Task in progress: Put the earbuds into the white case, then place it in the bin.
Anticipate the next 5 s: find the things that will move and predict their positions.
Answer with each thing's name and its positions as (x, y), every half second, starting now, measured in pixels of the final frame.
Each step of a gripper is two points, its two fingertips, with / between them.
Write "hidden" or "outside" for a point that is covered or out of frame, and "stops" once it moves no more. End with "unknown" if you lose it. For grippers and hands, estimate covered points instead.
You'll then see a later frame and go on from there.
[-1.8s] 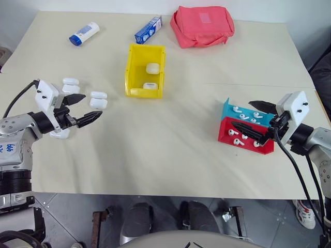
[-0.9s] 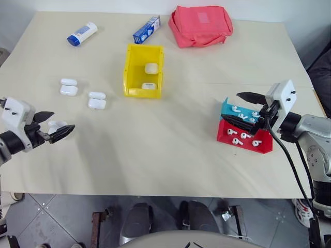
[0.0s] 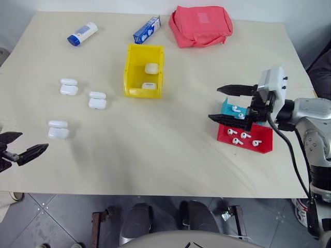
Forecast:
white earbud charging case: (58, 130) (59, 129) (60, 129) (59, 129) (61, 127) (63, 125) (92, 89) (161, 60) (222, 89) (227, 72) (231, 125)
white earbud: (237, 142) (238, 143) (239, 143) (239, 143) hidden (243, 145) (244, 145) (246, 146) (249, 146) stops
white earbud: (236, 109) (237, 110) (237, 110) (237, 110) (240, 111) (242, 112) (244, 112) (246, 113) (249, 114) stops
left gripper: (23, 133)/(49, 144) (42, 129)/(64, 137) (51, 126)/(69, 135) (53, 128)/(70, 138) (55, 126)/(73, 138) (58, 122)/(75, 133) (88, 86)/(104, 100) (157, 55)/(171, 76) (219, 83)/(230, 105) (225, 65)/(232, 90) (230, 115)/(235, 141)
right gripper: (217, 90)/(208, 116) (208, 102)/(200, 126) (208, 102)/(199, 126) (209, 102)/(200, 127) (216, 104)/(207, 130) (222, 105)/(214, 131) (226, 104)/(217, 129) (233, 103)/(221, 128) (255, 121)/(238, 144) (259, 127)/(238, 148) (270, 136)/(250, 156)

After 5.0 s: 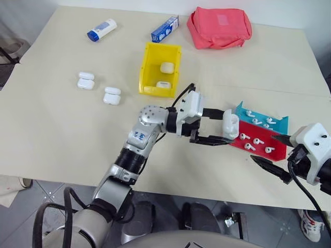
white earbud charging case: (231, 125) (221, 137) (215, 136) (209, 135) (208, 136) (208, 134) (208, 134) (207, 134) (207, 134) (208, 133) (210, 129)
white earbud: (250, 147) (250, 147) (249, 146) (248, 146) (247, 145) (246, 145) (245, 145) (244, 144) (243, 143) (240, 138) (234, 127)
left gripper: (230, 115)/(235, 141) (220, 128)/(224, 154) (214, 126)/(218, 152) (208, 126)/(213, 152) (207, 127)/(212, 152) (207, 125)/(212, 151) (207, 125)/(211, 150) (207, 125)/(211, 150) (207, 125)/(211, 151) (208, 124)/(212, 149) (210, 121)/(214, 146)
right gripper: (270, 136)/(250, 156) (277, 149)/(263, 163) (264, 142)/(253, 154) (253, 136)/(244, 146) (250, 138)/(242, 148) (248, 139)/(242, 146) (247, 141)/(241, 147) (245, 141)/(240, 147) (243, 141)/(238, 145) (240, 136)/(235, 141) (234, 124)/(228, 130)

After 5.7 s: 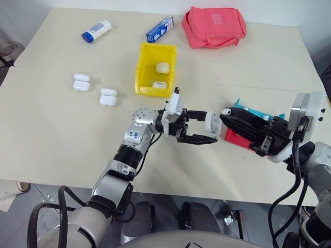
white earbud charging case: (213, 123) (213, 123) (211, 124) (209, 126) (215, 129) (212, 130) (208, 125) (207, 126) (207, 127) (206, 116) (203, 109)
white earbud: (226, 112) (221, 113) (218, 114) (214, 114) (219, 120) (221, 124) (215, 118) (213, 120) (212, 122) (210, 111) (208, 105)
left gripper: (213, 117)/(218, 141) (213, 116)/(217, 142) (212, 116)/(216, 143) (210, 117)/(214, 144) (215, 121)/(218, 147) (213, 121)/(213, 146) (209, 116)/(212, 142) (208, 117)/(210, 143) (208, 119)/(209, 144) (206, 108)/(209, 133) (203, 101)/(207, 126)
right gripper: (226, 108)/(219, 116) (221, 109)/(214, 117) (218, 109)/(212, 118) (214, 109)/(208, 118) (219, 115)/(214, 124) (220, 119)/(217, 128) (213, 113)/(210, 122) (212, 114)/(209, 124) (216, 104)/(210, 128) (263, 119)/(250, 139) (311, 135)/(291, 147)

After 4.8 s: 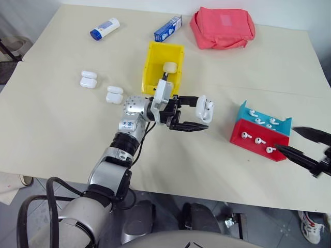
white earbud charging case: (205, 110) (201, 112) (198, 116) (196, 119) (197, 120) (197, 121) (197, 120) (196, 120) (195, 120) (197, 120) (201, 121)
white earbud: (209, 105) (206, 107) (203, 111) (201, 114) (202, 115) (202, 116) (201, 115) (201, 115) (200, 114) (202, 114) (206, 116)
white earbud: (253, 113) (250, 112) (248, 111) (247, 110) (246, 110) (246, 109) (244, 108) (244, 108) (244, 108) (243, 104) (240, 95)
left gripper: (204, 102)/(209, 127) (201, 103)/(205, 129) (197, 107)/(202, 133) (196, 110)/(200, 137) (196, 111)/(201, 138) (197, 111)/(201, 138) (196, 111)/(201, 138) (196, 111)/(200, 138) (195, 110)/(200, 137) (197, 111)/(201, 137) (201, 112)/(205, 138)
right gripper: (292, 128)/(274, 145) (301, 126)/(282, 137) (283, 110)/(269, 119) (266, 100)/(255, 108) (254, 101)/(245, 107) (250, 102)/(241, 108) (247, 103)/(240, 110) (246, 103)/(239, 111) (245, 104)/(240, 110) (244, 101)/(239, 106) (241, 90)/(235, 99)

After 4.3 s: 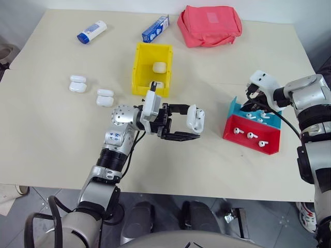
white earbud charging case: (195, 119) (199, 121) (204, 122) (209, 117) (212, 113) (211, 114) (210, 116) (210, 117) (209, 118) stops
white earbud: (200, 114) (204, 115) (209, 117) (214, 112) (218, 108) (217, 108) (216, 110) (216, 112) (214, 113) stops
white earbud: (244, 107) (241, 99) (236, 92) (226, 103) (217, 112) (214, 115) (212, 118) (213, 122) (211, 123) stops
left gripper: (195, 110)/(200, 136) (199, 111)/(203, 138) (204, 113)/(208, 139) (209, 108)/(212, 135) (212, 104)/(215, 132) (212, 105)/(214, 133) (210, 108)/(214, 134) (211, 109)/(213, 135) (209, 110)/(211, 136) stops
right gripper: (245, 105)/(240, 110) (242, 95)/(237, 102) (237, 87)/(230, 96) (227, 98)/(220, 106) (218, 107)/(211, 114) (214, 111)/(208, 118) (212, 114)/(206, 122) (214, 117)/(207, 126) (212, 118)/(206, 127) (210, 119)/(204, 129) (216, 119)/(210, 128)

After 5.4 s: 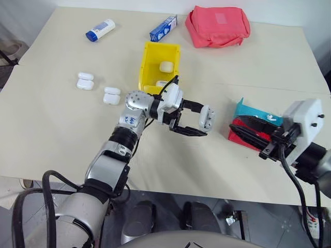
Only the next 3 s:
white earbud charging case: (207, 119) (213, 125) (211, 118) (207, 97) (194, 67) (177, 52) hidden
white earbud: (212, 115) (219, 122) hidden hidden hidden hidden hidden
white earbud: (208, 124) (215, 130) hidden hidden hidden hidden hidden
left gripper: (207, 110)/(207, 134) (216, 116)/(210, 139) (214, 109)/(209, 131) (209, 88)/(208, 109) (192, 60)/(198, 79) (173, 48)/(185, 65) (173, 49)/(187, 70)
right gripper: (237, 117)/(229, 125) (223, 97)/(221, 100) (224, 109)/(223, 112) (250, 116)/(242, 125) (262, 119)/(243, 135) (268, 116)/(246, 133) (271, 111)/(250, 131)

